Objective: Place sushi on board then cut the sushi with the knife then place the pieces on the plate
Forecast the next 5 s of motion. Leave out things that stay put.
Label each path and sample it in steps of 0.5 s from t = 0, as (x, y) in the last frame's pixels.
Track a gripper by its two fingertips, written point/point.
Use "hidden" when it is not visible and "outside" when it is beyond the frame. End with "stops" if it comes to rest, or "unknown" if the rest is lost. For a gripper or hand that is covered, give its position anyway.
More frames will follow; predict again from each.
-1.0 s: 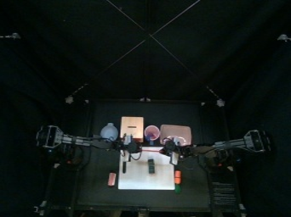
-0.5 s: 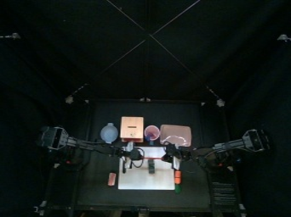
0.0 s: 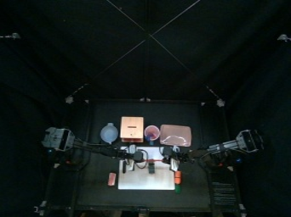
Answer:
red toy knife: (155, 160) (155, 161) (155, 161) (155, 162) (154, 161) (154, 157) (154, 157) (155, 164) stops
dark green sushi piece: (151, 161) (151, 161) (151, 161) (151, 161) (151, 159) (151, 156) stops
robot's left gripper: (144, 162)/(143, 166) (145, 163)/(145, 167) (145, 164)/(145, 167) (145, 164)/(145, 168) (145, 165)/(145, 168) (146, 160)/(145, 164) (144, 159)/(143, 163) (144, 166)/(143, 170) stops

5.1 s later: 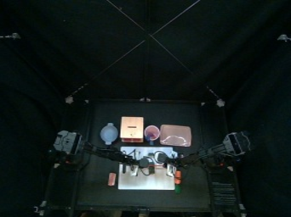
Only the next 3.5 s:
red toy knife: (155, 166) (154, 163) (155, 166) (156, 169) (156, 169) (155, 170) (155, 170) (154, 173)
robot's left gripper: (144, 168)/(144, 172) (145, 165)/(144, 169) (144, 168)/(143, 172) (145, 171)/(144, 175) (145, 172)/(144, 175) (144, 172)/(144, 176) (144, 173)/(143, 176) (144, 175)/(143, 179)
robot's right gripper: (165, 164)/(165, 163) (164, 162)/(164, 161) (164, 164)/(164, 163) (165, 167)/(165, 166) (165, 168)/(165, 167) (165, 168)/(165, 167) (165, 170)/(165, 169) (164, 173)/(165, 172)

